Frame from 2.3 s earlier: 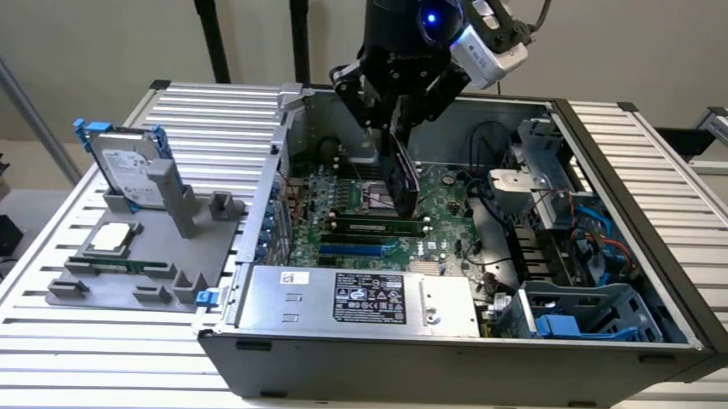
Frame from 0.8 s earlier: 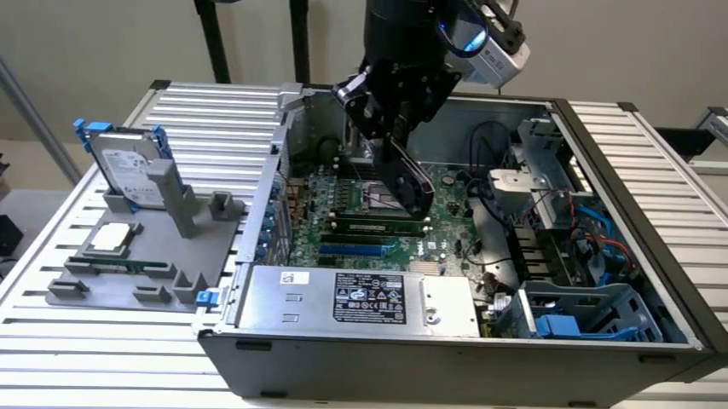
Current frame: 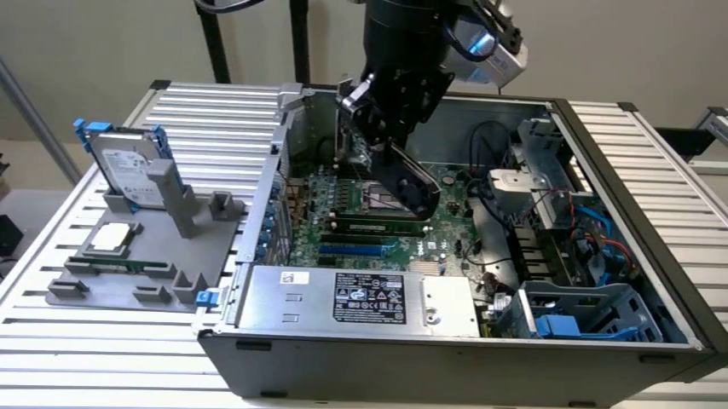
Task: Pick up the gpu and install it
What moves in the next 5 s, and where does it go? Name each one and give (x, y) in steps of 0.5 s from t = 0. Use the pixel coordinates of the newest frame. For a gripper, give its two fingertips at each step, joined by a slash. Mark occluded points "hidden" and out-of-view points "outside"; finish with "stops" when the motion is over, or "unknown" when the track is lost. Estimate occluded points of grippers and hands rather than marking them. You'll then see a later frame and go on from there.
black graphics card: (390, 169) (389, 170) (388, 170) (387, 171) (386, 172) (385, 173) (384, 174) (381, 177) (376, 181) (372, 184) (368, 188)
gripper: (388, 162)/(388, 162) (387, 164)/(387, 164) (387, 166)/(387, 166) (386, 167)/(386, 167) (386, 170)/(386, 170) (385, 171)/(385, 171) (385, 174)/(385, 174) (385, 176)/(385, 176) (385, 180)/(385, 180) (384, 184)/(384, 184) (376, 189)/(376, 189)

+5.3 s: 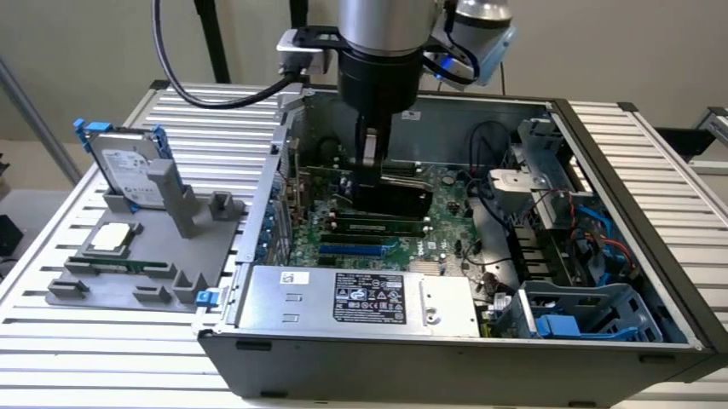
black graphics card: (365, 190) (360, 195) (358, 201) (357, 208) (355, 213) (354, 218) (353, 222) stops
gripper: (368, 191)/(368, 191) (362, 196)/(362, 196) (360, 202)/(360, 202) (358, 207)/(358, 207) (357, 213)/(357, 213) (356, 220)/(356, 220) (355, 224)/(355, 224) stops

